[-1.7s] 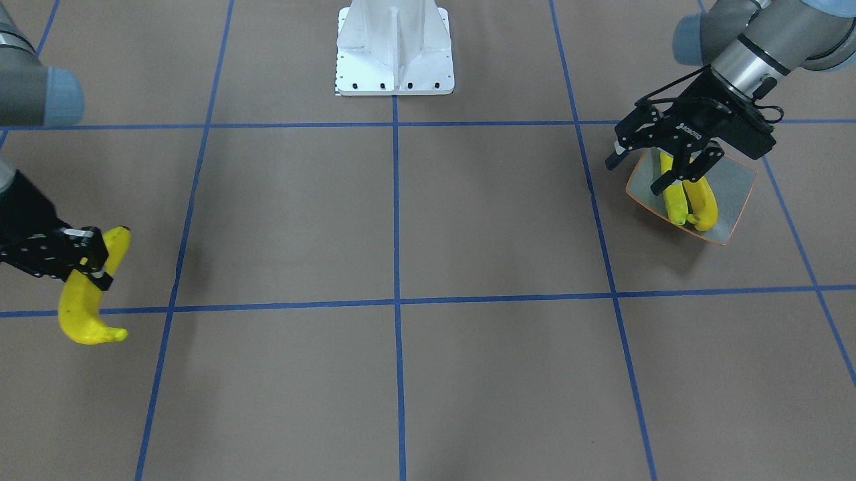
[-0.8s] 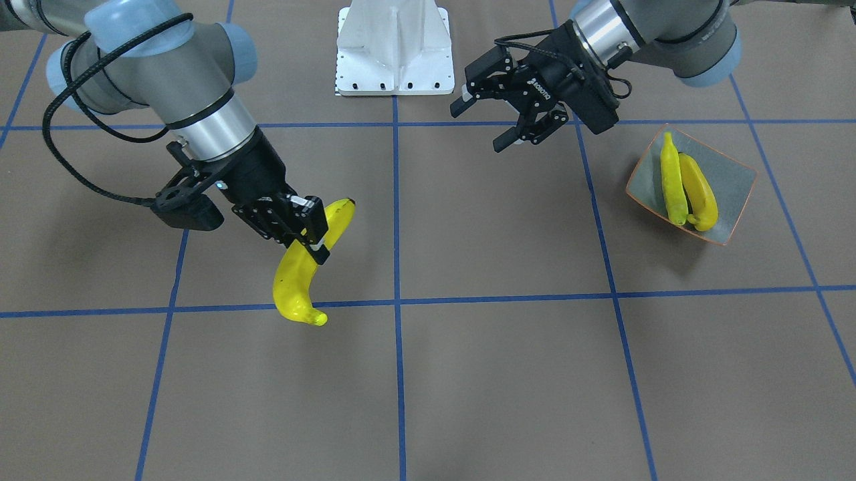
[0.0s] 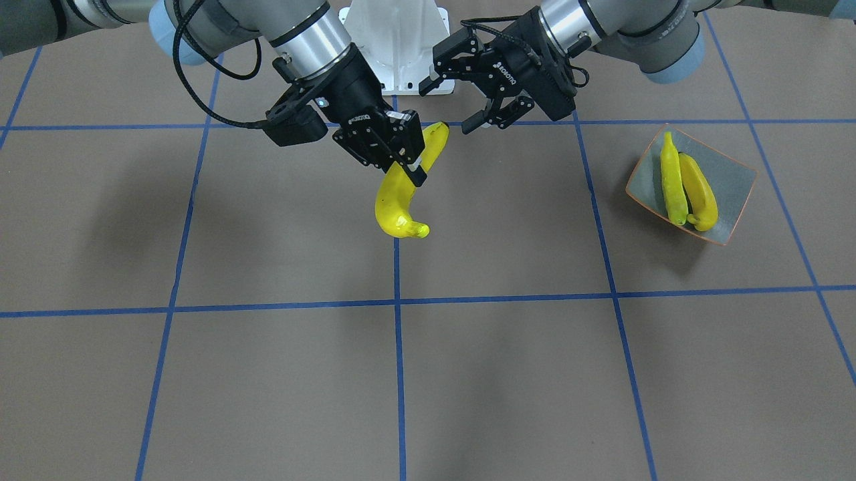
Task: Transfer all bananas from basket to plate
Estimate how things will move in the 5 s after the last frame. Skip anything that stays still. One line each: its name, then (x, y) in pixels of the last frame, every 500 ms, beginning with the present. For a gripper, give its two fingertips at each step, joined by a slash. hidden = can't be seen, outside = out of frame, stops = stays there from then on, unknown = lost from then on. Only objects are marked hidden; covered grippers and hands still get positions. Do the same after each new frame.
curved yellow banana: (403, 183) (407, 166) (412, 149) (415, 141) (435, 145) (463, 155) (508, 166) (645, 175) (724, 182) (745, 185) (731, 182)
robot's left gripper: (462, 129)/(422, 93) (459, 127)/(421, 92) (452, 124)/(419, 93) (447, 123)/(419, 96) (438, 117)/(422, 102) (445, 122)/(428, 106) (523, 141)/(508, 130) (658, 155)/(645, 152) (732, 148)/(718, 148) (749, 156)/(733, 155) (755, 156)/(726, 152)
robot's right gripper: (425, 182)/(408, 183) (434, 159)/(417, 161) (435, 149)/(419, 151) (439, 137)/(422, 140) (438, 137)/(421, 140) (435, 125)/(391, 140) (343, 173)/(300, 180) (240, 225)/(194, 221) (144, 235)/(93, 231) (24, 213)/outside outside

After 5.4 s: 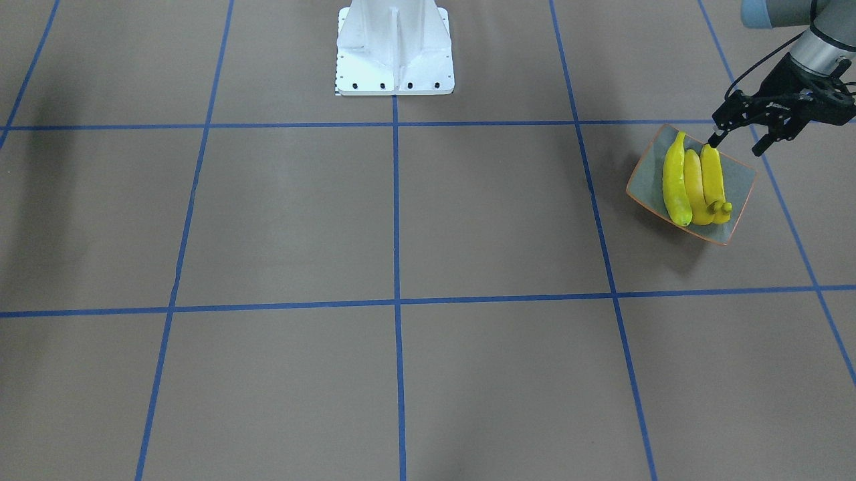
robot's left gripper: (754, 155)/(713, 147) (737, 152)/(697, 139) (736, 155)/(696, 143) (736, 155)/(696, 143) (736, 155)/(695, 142) (735, 155)/(695, 141) (735, 155)/(695, 141) (731, 155)/(691, 139) (707, 165)/(667, 144) (660, 169)/(622, 137) (599, 156)/(563, 115)
robot's right gripper: outside outside outside outside outside outside outside outside outside outside (53, 269)/(38, 266)

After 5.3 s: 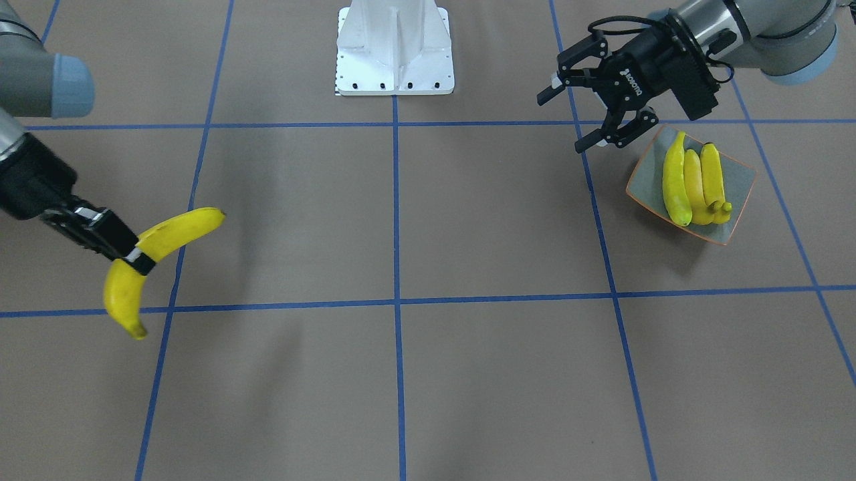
long yellow banana: (146, 257) (248, 218) (351, 180) (411, 157) (428, 151) (471, 164) (539, 177) (631, 185) (660, 185) (669, 183) (666, 181)
robot's left gripper: (574, 148)/(539, 104) (488, 138)/(453, 90) (460, 134)/(425, 86) (459, 134)/(424, 87) (446, 127)/(425, 99) (457, 136)/(442, 117) (554, 159)/(539, 147) (642, 166)/(626, 157) (696, 167)/(678, 159) (699, 167)/(670, 152) (706, 170)/(662, 148)
robot's right gripper: (156, 267)/(142, 263) (312, 229)/(297, 226) (402, 181)/(385, 182) (425, 153)/(407, 156) (437, 140)/(418, 145) (428, 141)/(386, 156) (344, 165)/(295, 167) (255, 200)/(200, 196) (192, 216)/(134, 210) (183, 219)/(125, 213) (173, 223)/(115, 216)

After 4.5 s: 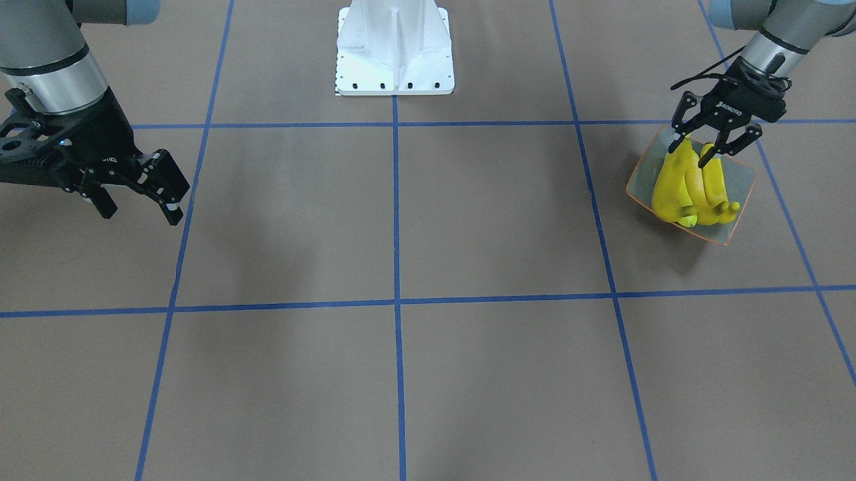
robot's left gripper: (698, 167)/(671, 153) (705, 170)/(662, 148) (758, 174)/(710, 156) outside/(810, 151) outside outside outside outside outside outside outside
robot's right gripper: (183, 219)/(126, 213) (176, 222)/(118, 215) (118, 223)/(57, 219) (22, 212)/outside outside outside outside stops

